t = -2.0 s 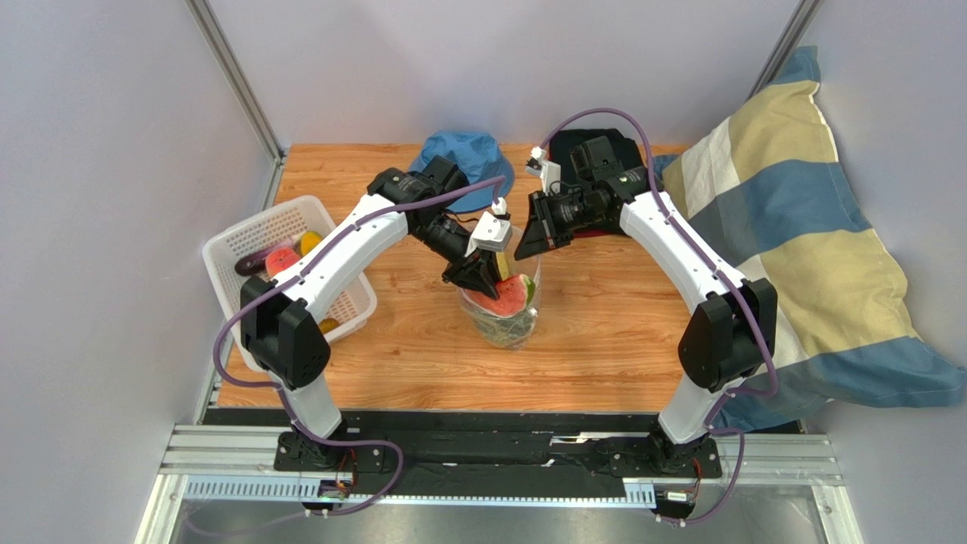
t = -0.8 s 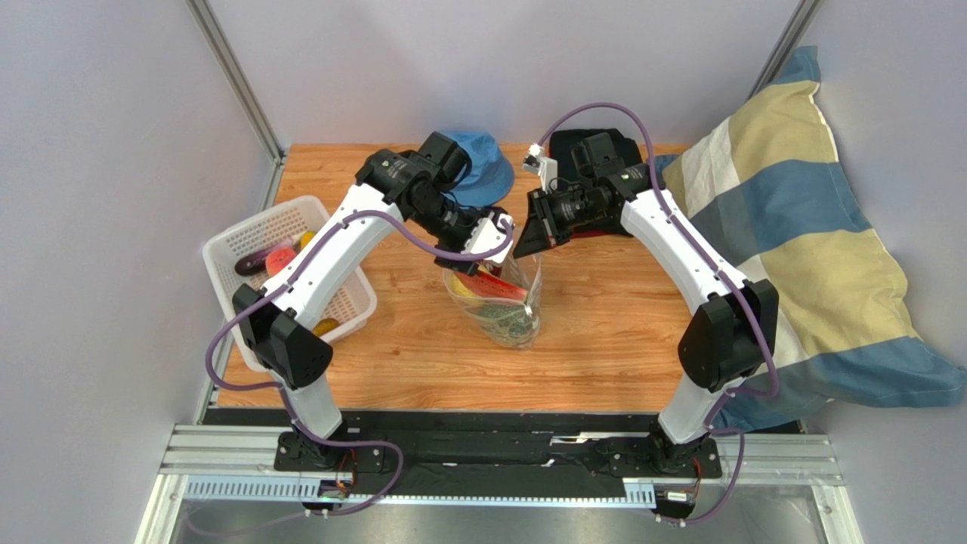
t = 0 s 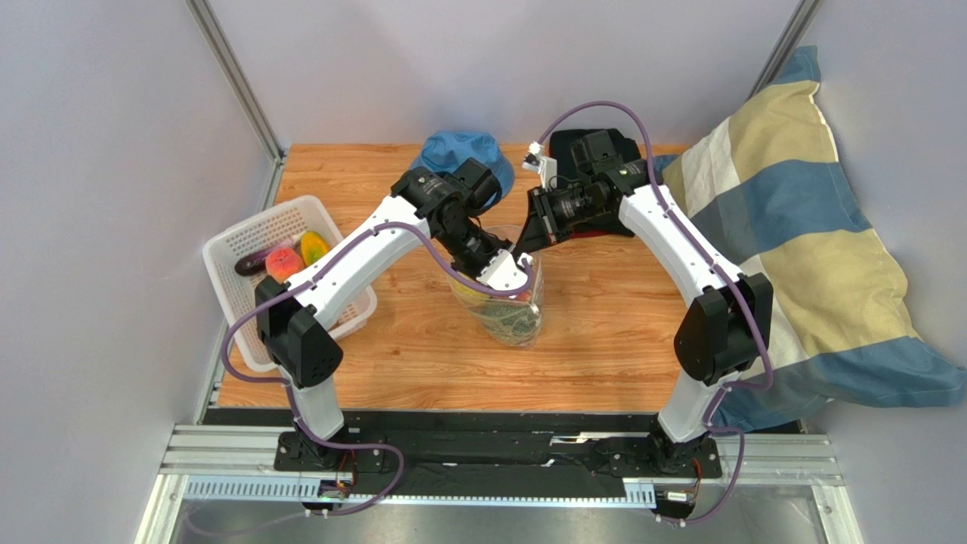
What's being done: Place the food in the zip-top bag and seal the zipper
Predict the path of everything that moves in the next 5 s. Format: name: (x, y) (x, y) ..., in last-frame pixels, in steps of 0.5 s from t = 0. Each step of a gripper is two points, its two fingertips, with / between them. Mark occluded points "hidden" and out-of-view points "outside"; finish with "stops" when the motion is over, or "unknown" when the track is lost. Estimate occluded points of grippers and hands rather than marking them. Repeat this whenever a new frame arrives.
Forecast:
clear zip-top bag: (500, 290) (499, 289) (499, 287) (505, 287) (510, 285) (513, 285) (522, 294) (525, 283) stops
watermelon slice: (508, 283) (506, 277) (509, 272) (509, 277) (510, 277) (509, 271) (519, 277) (529, 271) (538, 263) stops
yellow pear: (473, 287) (470, 283) (469, 280) hidden (474, 287) hidden (497, 299) (498, 294) stops
green netted melon: (512, 317) (511, 316) (514, 316) (522, 314) (524, 314) (526, 314) (531, 313) (533, 307) (540, 307) stops
robot's left gripper: (502, 282)/(498, 287) (490, 274)/(489, 276) (502, 262)/(500, 264) (522, 258)/(494, 288) (497, 211)/(480, 245) (492, 290)/(472, 325) (506, 309)/(506, 309) (524, 298)/(524, 298) (538, 283)/(538, 283) stops
robot's right gripper: (515, 253)/(515, 253) (514, 254)/(514, 254) (517, 254)/(517, 254) (521, 251)/(521, 251) (523, 253)/(523, 253) (522, 251)/(522, 251) (508, 255)/(508, 255) (554, 235)/(571, 220) (574, 298)/(592, 271) (570, 287)/(584, 263) (569, 265)/(569, 265)

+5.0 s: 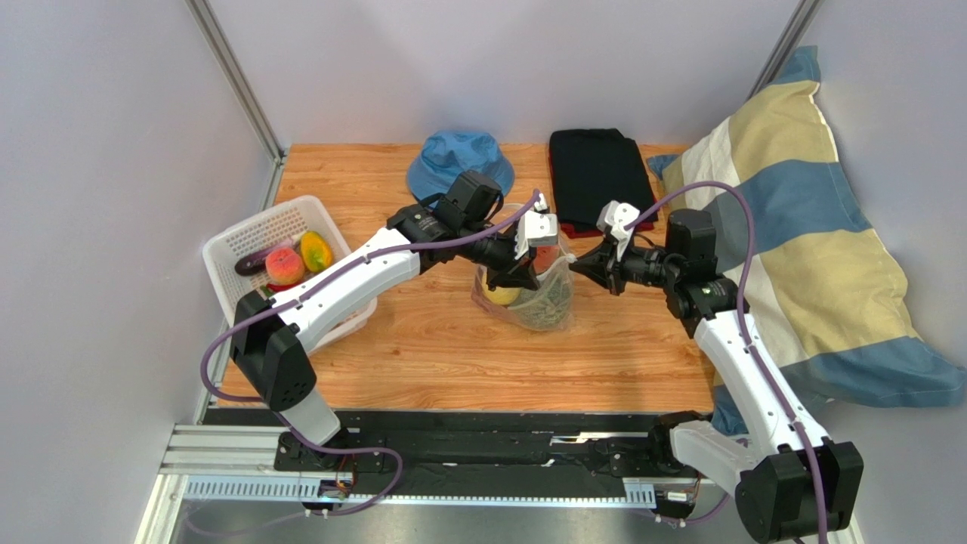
clear zip-top bag: (527, 280) (530, 284) (528, 284) (530, 286) (531, 289) (532, 291) (516, 289) (497, 286) (504, 291) (512, 292) (529, 293)
watermelon slice: (538, 261) (535, 266) (527, 266) (525, 268) (522, 270) (521, 273) (515, 272) (498, 271) (504, 276) (512, 278) (532, 279)
yellow pear: (502, 287) (505, 293) (500, 286) (501, 288) (503, 293) (505, 295) (491, 292) (475, 290) (487, 299) (494, 299) (512, 296)
green netted melon: (541, 304) (544, 308) (544, 307) (546, 309) (548, 310) (548, 310) (536, 300) (519, 293) (525, 300) (534, 299) (550, 299)
robot's left gripper: (540, 288)/(540, 288) (532, 260)/(535, 293) (569, 238)/(564, 273) (580, 270)/(576, 282) (583, 279)/(581, 284) (574, 280)/(574, 280) (534, 264)/(534, 264) (514, 260)/(514, 260) (543, 275)/(543, 275) (545, 272)/(545, 272) (500, 268)/(500, 268)
robot's right gripper: (569, 265)/(569, 265) (573, 274)/(573, 274) (573, 275)/(573, 275) (575, 279)/(575, 279) (576, 284)/(576, 284) (582, 285)/(582, 285) (598, 279)/(598, 279) (586, 294)/(597, 261) (544, 296)/(548, 266) (552, 273)/(552, 273) (579, 273)/(579, 273)

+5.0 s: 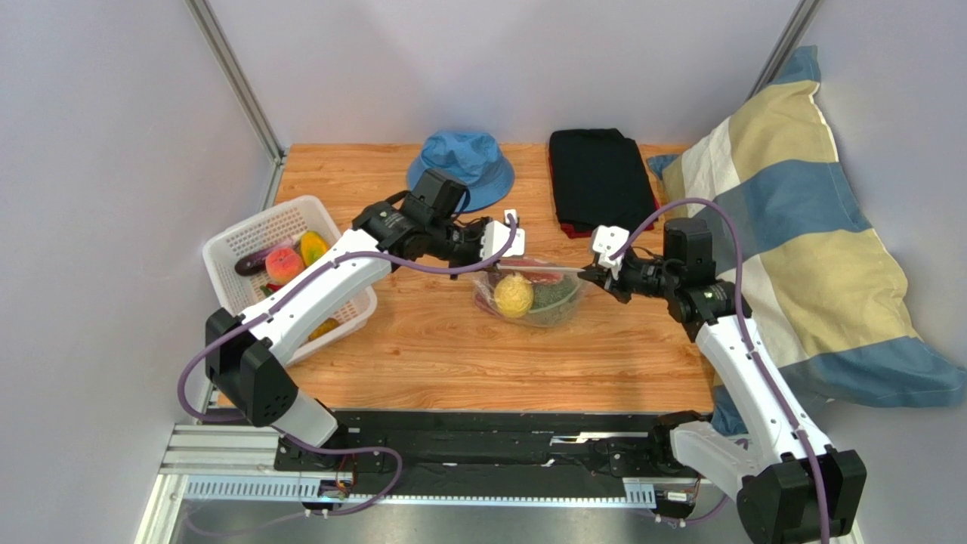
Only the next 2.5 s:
clear zip-top bag: (530, 293) (526, 290) (517, 320) (507, 332) (508, 308) (508, 305)
watermelon slice: (533, 280) (530, 278) (514, 300) (508, 307) (517, 288) (517, 290)
yellow pear: (514, 296) (512, 292) (500, 319) (493, 322) (494, 288) (493, 283)
green netted melon: (551, 299) (551, 299) (540, 335) (528, 355) (523, 331) (521, 326)
purple grape bunch: (496, 302) (494, 301) (484, 345) (476, 371) (475, 345) (476, 343)
dark red apple: (496, 286) (494, 283) (481, 320) (472, 343) (474, 317) (473, 313)
robot's left gripper: (497, 268)/(497, 268) (457, 259)/(457, 259) (436, 293)/(436, 293) (445, 272)/(445, 272) (437, 215)/(459, 244) (368, 171)/(400, 190)
robot's right gripper: (579, 273)/(579, 273) (582, 274)/(582, 274) (575, 313)/(575, 313) (556, 291)/(556, 291) (556, 251)/(576, 227) (599, 214)/(639, 198)

